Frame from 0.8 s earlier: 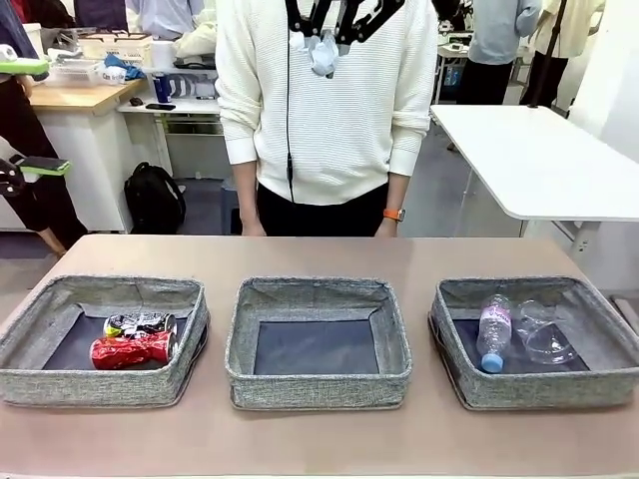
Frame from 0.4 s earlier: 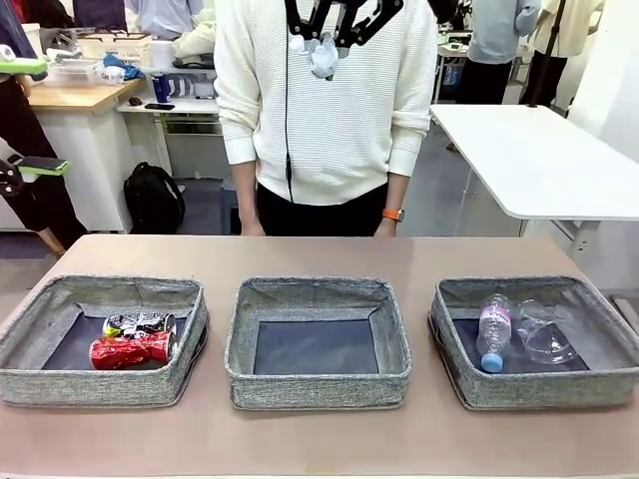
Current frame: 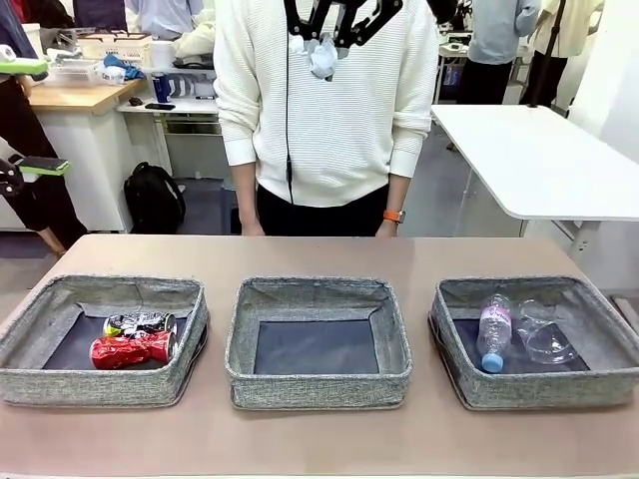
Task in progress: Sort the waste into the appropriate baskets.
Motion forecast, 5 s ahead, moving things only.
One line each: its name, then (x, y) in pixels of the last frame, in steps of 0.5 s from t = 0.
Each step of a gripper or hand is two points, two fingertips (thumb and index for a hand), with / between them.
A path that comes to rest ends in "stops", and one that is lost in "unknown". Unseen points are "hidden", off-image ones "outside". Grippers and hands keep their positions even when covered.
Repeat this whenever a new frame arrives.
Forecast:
crumpled white tissue: (318, 56) (318, 56) (318, 56) (318, 72) (318, 88) (318, 104) (308, 249) (308, 284) (308, 286) (313, 357) (316, 363)
hand on the right: (375, 249)/(382, 262) (375, 249)/(382, 263) (339, 202)/(327, 222) (330, 206)/(329, 231) (321, 211)/(331, 240) (312, 216)/(332, 249) outside outside outside outside outside
robot's right gripper: (324, 77)/(318, 75) (324, 77)/(318, 75) (324, 77)/(318, 75) (324, 77)/(318, 75) (324, 77)/(318, 75) (324, 113)/(318, 112) (310, 271)/(304, 271) (307, 299)/(302, 299) (317, 294)/(295, 294) (335, 288)/(281, 288) (338, 283)/(283, 281)

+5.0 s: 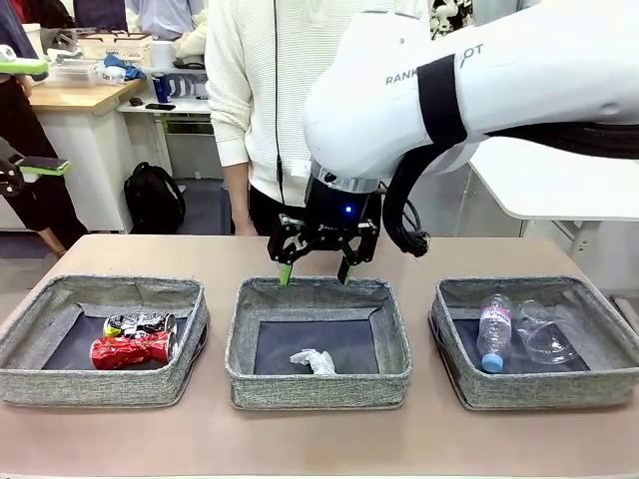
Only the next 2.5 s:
hand on the left: (257, 245)/(248, 258) (242, 247)/(234, 260) (238, 249)/(230, 261) (243, 248)/(235, 261) (252, 247)/(244, 260) (263, 247)/(255, 260)
hand on the right: outside (356, 243)/(363, 257) (359, 246)/(365, 260) (361, 247)/(367, 261) (366, 249)/(372, 263) (373, 250)/(379, 264)
robot's right gripper: (338, 283)/(283, 281) (373, 190)/(315, 154) (466, 176)/(446, 94) (498, 144)/(507, 59) stops

